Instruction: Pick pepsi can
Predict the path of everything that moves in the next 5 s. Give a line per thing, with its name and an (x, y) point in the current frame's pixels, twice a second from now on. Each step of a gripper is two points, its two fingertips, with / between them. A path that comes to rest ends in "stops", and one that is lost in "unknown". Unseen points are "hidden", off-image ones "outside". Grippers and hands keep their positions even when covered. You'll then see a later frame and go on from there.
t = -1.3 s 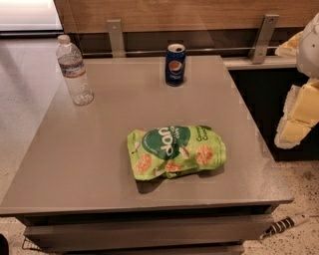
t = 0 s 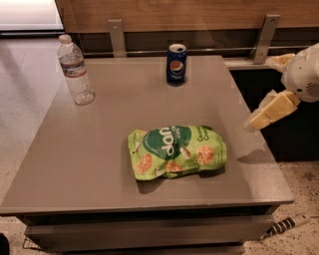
blue Pepsi can: (175, 65) (175, 65) (175, 65) (175, 65) (175, 65) (175, 65) (175, 65) (174, 66) (172, 66) (169, 65) (166, 64)
robot gripper: (247, 127)/(268, 61) (222, 91)/(256, 40) (210, 69)/(250, 29) (209, 69)/(249, 30) (198, 71)/(233, 35) (183, 75)/(213, 41) (171, 78)/(198, 47) (165, 72)/(183, 55) (162, 69)/(177, 57) (159, 68)/(174, 56) (157, 67)/(171, 55)

